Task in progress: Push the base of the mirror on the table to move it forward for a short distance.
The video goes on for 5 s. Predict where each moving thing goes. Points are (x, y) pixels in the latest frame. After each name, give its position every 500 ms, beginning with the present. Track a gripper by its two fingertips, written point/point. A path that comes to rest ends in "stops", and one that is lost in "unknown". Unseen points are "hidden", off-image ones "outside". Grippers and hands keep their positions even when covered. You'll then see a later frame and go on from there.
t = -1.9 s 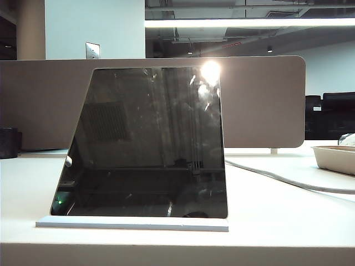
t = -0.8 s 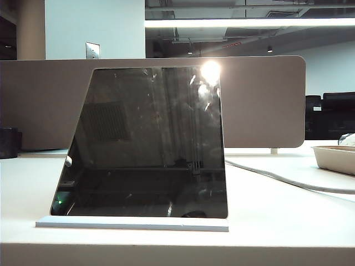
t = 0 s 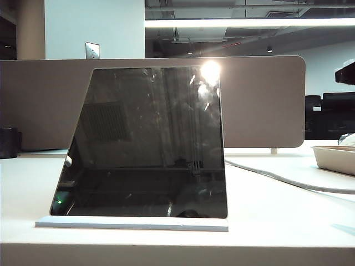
robot's left gripper: outside outside outside outside outside (166, 142)/(166, 142) (156, 215)/(156, 215) (138, 227)/(138, 227) (154, 234)/(154, 234) (157, 225)/(157, 225) (145, 216)/(145, 216)

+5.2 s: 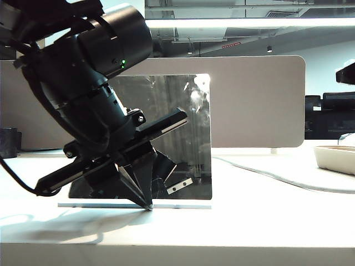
rectangular mirror with white base: (145, 144) (153, 142) (154, 140) (152, 138) (149, 136) (146, 135) stops
robot's left gripper: (148, 213)/(148, 213) (177, 202)/(177, 202) (167, 194)/(167, 194) (166, 188)/(166, 188) (156, 185)/(156, 185) (155, 180)/(155, 180) (116, 182)/(116, 182) (50, 83)/(50, 83) outside stops

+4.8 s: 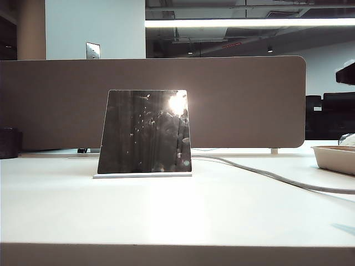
robot's right gripper: (336, 78)/(336, 78) (336, 78)/(336, 78) (336, 78)/(336, 78) (336, 78)/(336, 78) (336, 78)/(336, 78) (336, 78)/(336, 78) (336, 78)/(336, 78) outside outside outside outside

